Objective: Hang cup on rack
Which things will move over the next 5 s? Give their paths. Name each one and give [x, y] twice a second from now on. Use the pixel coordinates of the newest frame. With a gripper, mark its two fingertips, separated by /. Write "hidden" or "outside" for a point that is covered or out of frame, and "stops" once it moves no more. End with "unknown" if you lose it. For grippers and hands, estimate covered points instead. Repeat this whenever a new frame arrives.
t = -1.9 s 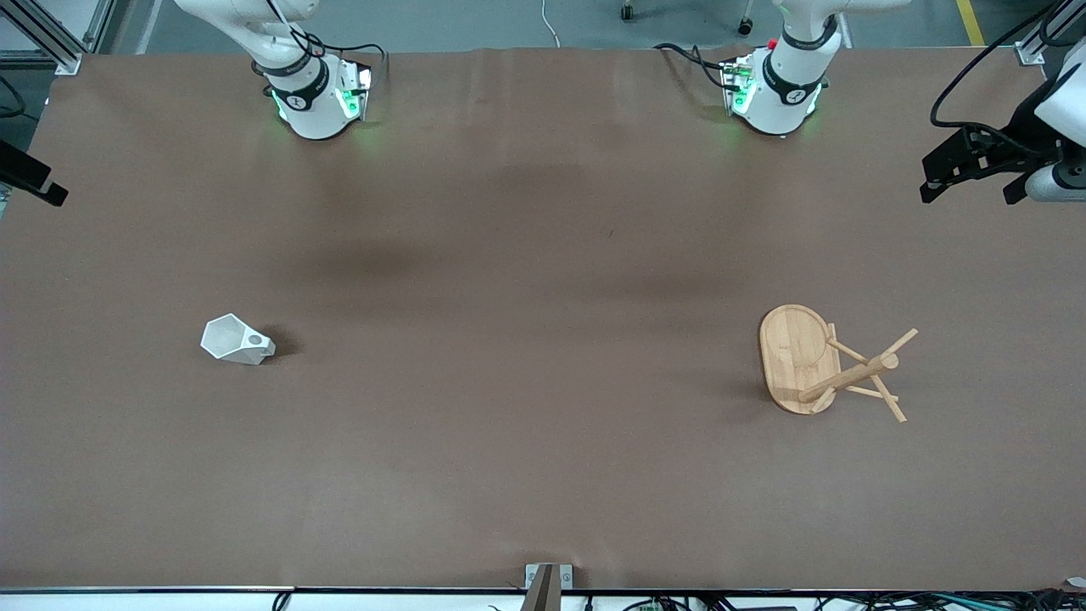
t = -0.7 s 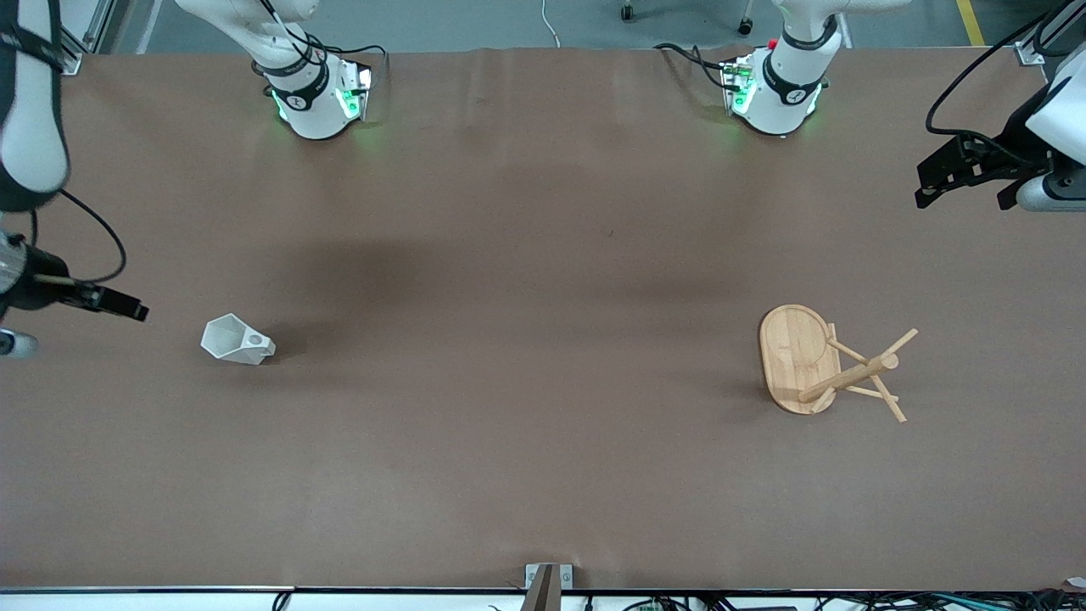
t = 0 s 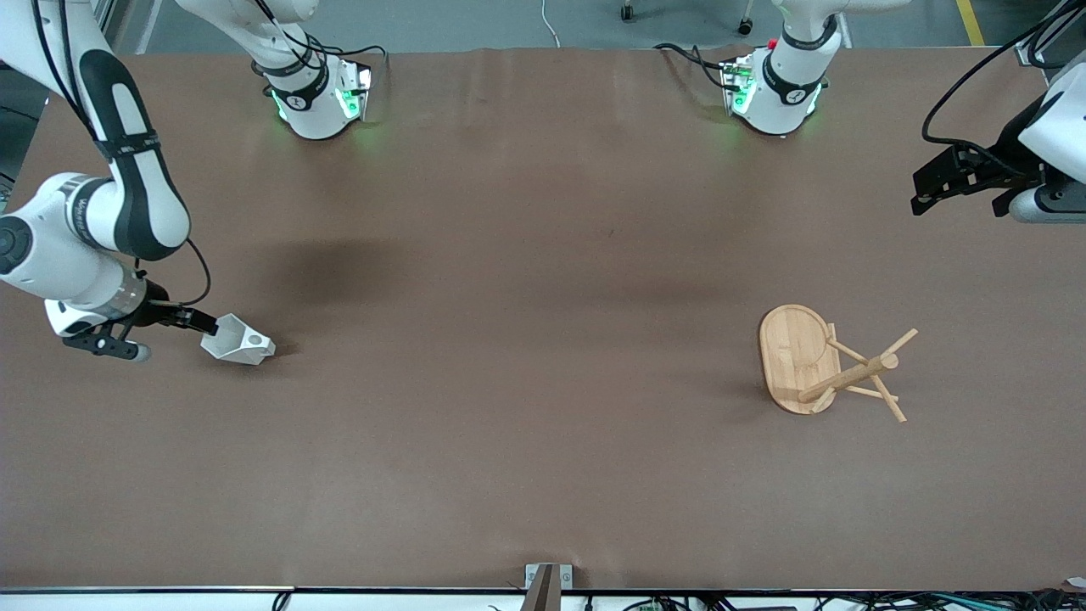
white faceted cup: [236, 339] [236, 339] [233, 343] [236, 337] [320, 315] [416, 284] [484, 254] [551, 224] [583, 207] [589, 200] [592, 196]
robot's left gripper: [918, 209]/[992, 210] [918, 209]/[993, 210] [918, 209]/[993, 210] [920, 210]/[994, 210] [922, 208]/[998, 212] [898, 190]/[968, 223] [792, 154]/[844, 206] [706, 129]/[731, 193] [667, 132]/[683, 195] [642, 158]/[659, 220] [626, 154]/[641, 217]
robot's right gripper: [168, 320]/[210, 330] [196, 329]/[223, 334] [207, 334]/[210, 335] [189, 334]/[191, 334] [303, 313]/[304, 312] [438, 278]/[439, 277] [528, 240]/[529, 239] [556, 214]/[557, 214] [562, 207]/[563, 207] [569, 199]/[569, 198] [570, 197]/[571, 197]

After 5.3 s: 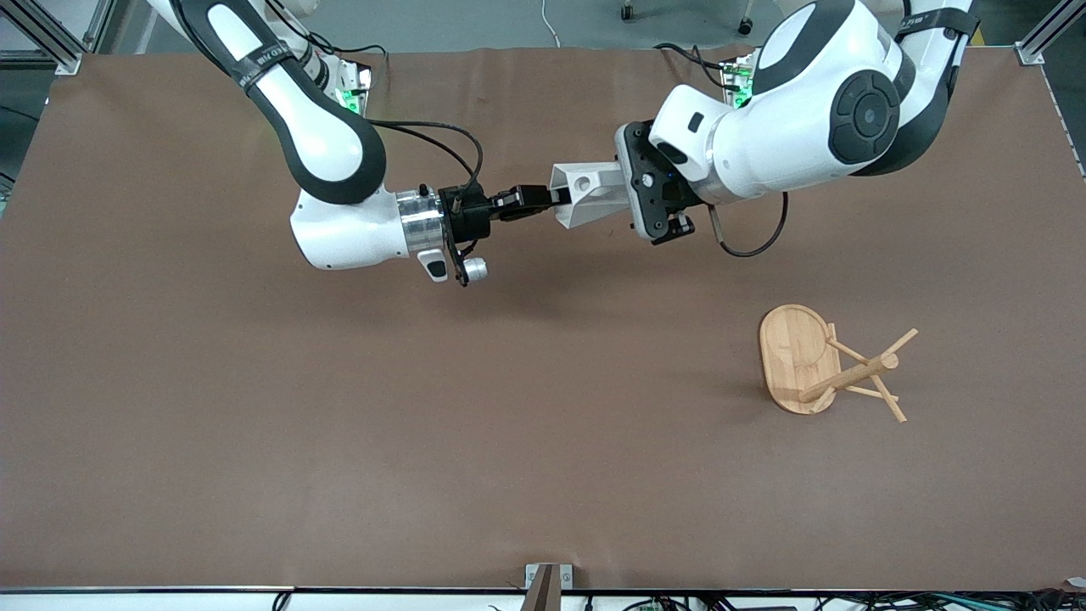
white faceted cup: [594, 194] [596, 192] [598, 191] [621, 203] [666, 233] [734, 292] [763, 311] [783, 319] [799, 324] [814, 328] [814, 329]
robot's left gripper: [621, 159]/[636, 221] [609, 153]/[621, 215] [609, 160]/[619, 209] [615, 163]/[624, 210] [680, 201]/[694, 246] [733, 252]/[764, 286] [767, 289]/[801, 316] [782, 292]/[816, 316] [797, 294]/[830, 318] [804, 296]/[836, 319] [806, 296]/[838, 319]
robot's right gripper: [573, 194]/[574, 193] [577, 192]/[578, 192] [579, 190]/[579, 189] [578, 192]/[582, 189] [530, 229]/[547, 218] [359, 293]/[396, 284] [148, 292]/[199, 293] [53, 238]/[116, 246] outside/[53, 208] outside/[53, 213] outside/[46, 212]

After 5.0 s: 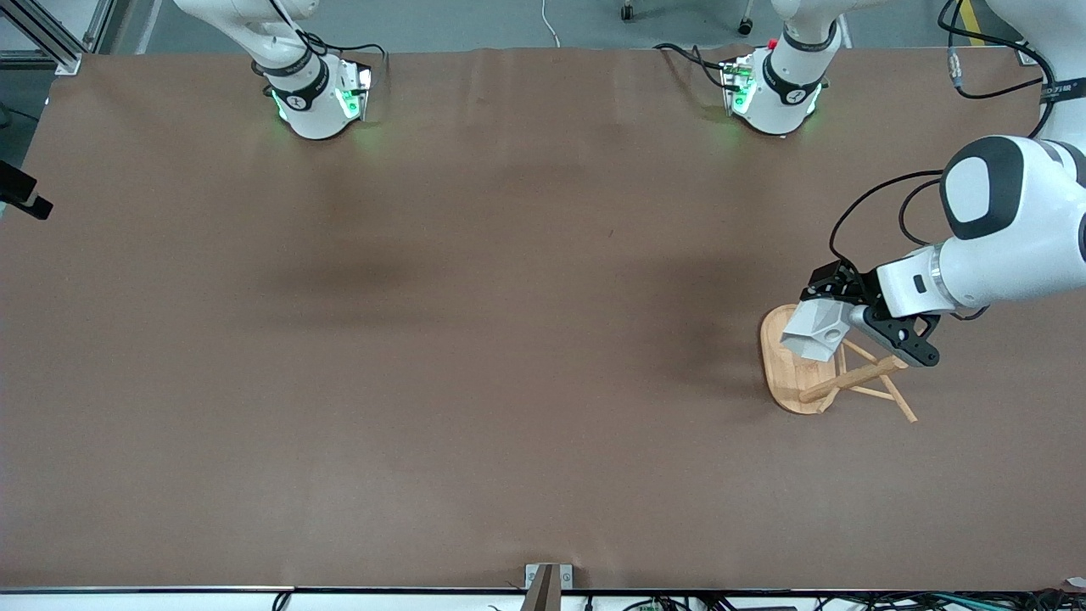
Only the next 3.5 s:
white faceted cup: [814, 329] [814, 336] [814, 343] [821, 353] [828, 363] stops
robot's left gripper: [806, 296]/[838, 319] [807, 302]/[839, 325] [800, 310]/[831, 331] [813, 317]/[845, 337] [824, 297]/[868, 314] [832, 255]/[890, 265] [896, 210]/[964, 215] [926, 205]/[1003, 209]

